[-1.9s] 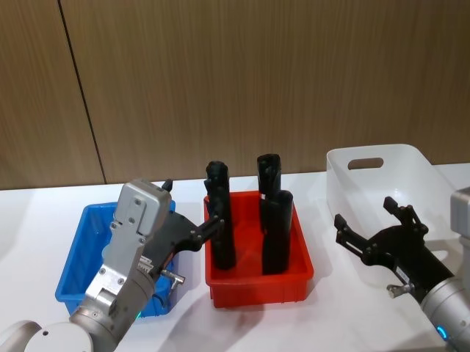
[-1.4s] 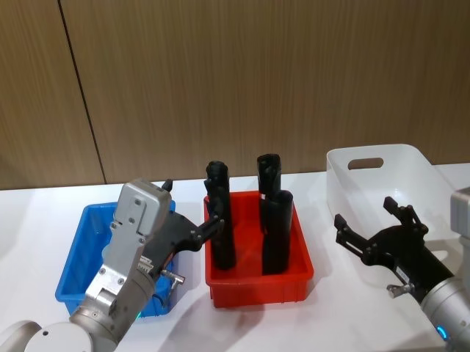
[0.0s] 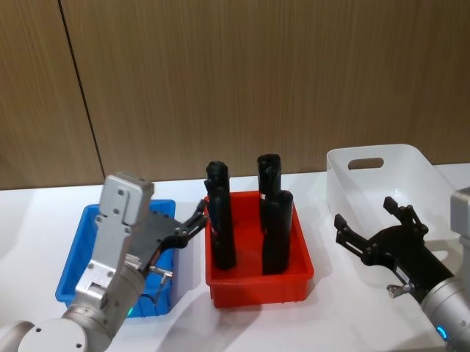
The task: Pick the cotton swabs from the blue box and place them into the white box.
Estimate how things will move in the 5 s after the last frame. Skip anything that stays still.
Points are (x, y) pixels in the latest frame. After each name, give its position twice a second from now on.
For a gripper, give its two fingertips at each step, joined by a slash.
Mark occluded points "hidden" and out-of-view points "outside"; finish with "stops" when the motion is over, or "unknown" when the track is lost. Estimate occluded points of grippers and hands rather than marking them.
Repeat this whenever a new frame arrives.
cotton swab jar with light blue lid: hidden hidden (120, 266) (120, 266) (120, 266) (120, 266) (120, 266) (121, 266) (121, 266) (119, 252) (125, 219)
robot's left gripper: (153, 190)/(202, 207) (115, 209)/(164, 217) (85, 236)/(133, 237) (73, 251)/(120, 249) (78, 248)/(123, 249) (87, 249)/(130, 251) (98, 250)/(140, 254) (103, 252)/(144, 256) (108, 254)/(136, 256) (103, 244)/(131, 246) (107, 203)/(137, 208)

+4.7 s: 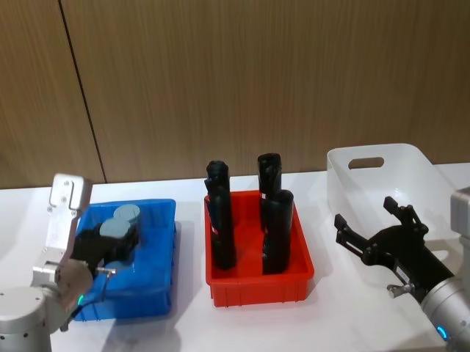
cotton swab jar with light blue lid: (117, 243) (134, 206) (169, 186) (209, 182) (240, 189) (266, 194) (274, 193) stops
robot's left gripper: (102, 229)/(130, 233) (117, 190)/(147, 196) (153, 168)/(182, 176) (196, 163)/(222, 175) (230, 170)/(254, 183) (253, 171)/(275, 185) (261, 168)/(283, 184) stops
robot's right gripper: (338, 217)/(385, 199) (338, 217)/(385, 199) (338, 217)/(385, 199) (338, 217)/(385, 199) (338, 217)/(385, 199) (338, 217)/(385, 199) (338, 217)/(385, 199) (336, 218)/(383, 200) (323, 225)/(368, 204) (299, 229)/(341, 204) (278, 228)/(318, 200)

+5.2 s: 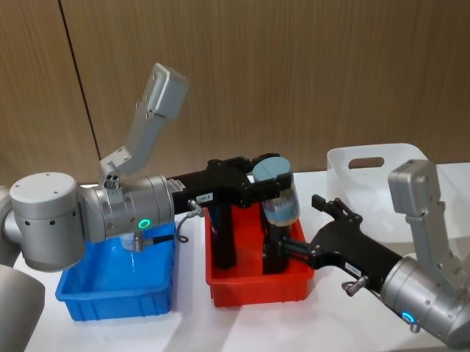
cotton swab jar with light blue lid: (276, 191) (276, 191) (276, 191) (275, 192) (272, 192) (268, 192) (268, 190) (277, 195) (303, 197) (337, 189) (365, 186)
robot's right gripper: (272, 227)/(312, 198) (263, 227)/(301, 197) (256, 222)/(294, 192) (251, 214)/(285, 186) (253, 208)/(277, 188) (249, 208)/(273, 188) (248, 206)/(272, 185) (255, 209)/(279, 190) (283, 213)/(307, 197) (321, 200)/(346, 187) (350, 191)/(375, 180)

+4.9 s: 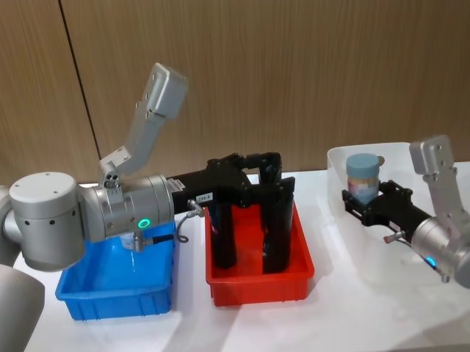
cotton swab jar with light blue lid: (363, 180) (371, 200) (380, 220) (386, 236) stops
robot's left gripper: (258, 163)/(290, 187) (258, 163)/(290, 187) (258, 163)/(290, 187) (258, 163)/(290, 187) (243, 170)/(278, 194) (221, 176)/(260, 201) (199, 181)/(241, 206) (176, 186)/(223, 209) (169, 187)/(217, 209) stops
robot's right gripper: (345, 192)/(369, 180) (364, 192)/(389, 182) (371, 192)/(408, 179) (375, 191)/(412, 178) (372, 193)/(409, 180) (365, 198)/(404, 184) (357, 204)/(398, 188) (347, 210)/(391, 194) (339, 215)/(386, 198) stops

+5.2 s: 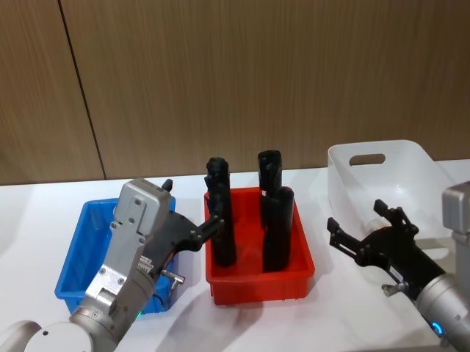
black garbage bag roll: (278, 230) (278, 230) (278, 230) (278, 230) (278, 230) (278, 230) (278, 230) (277, 229) (277, 229) (276, 229) (276, 210)
robot's right gripper: (331, 219)/(376, 202) (312, 232)/(350, 213) (310, 234)/(343, 215) (307, 229)/(335, 210) (290, 229)/(316, 208) (279, 226)/(304, 205) (273, 220)/(298, 199) (269, 213)/(294, 193) (264, 210)/(285, 193) (264, 206)/(276, 196) (266, 186)/(276, 177)

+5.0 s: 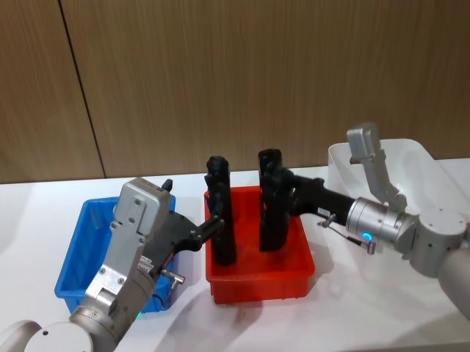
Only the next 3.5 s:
black garbage bag roll: (276, 210) (294, 171) (318, 142) (355, 130) (390, 159) (406, 206) (402, 216) (402, 216)
robot's right gripper: (266, 186)/(276, 177) (282, 150)/(292, 143) (310, 112)/(322, 105) (349, 105)/(362, 98) (394, 112)/(409, 106) (410, 132)/(441, 122) (413, 140)/(454, 127) (415, 142)/(456, 129)

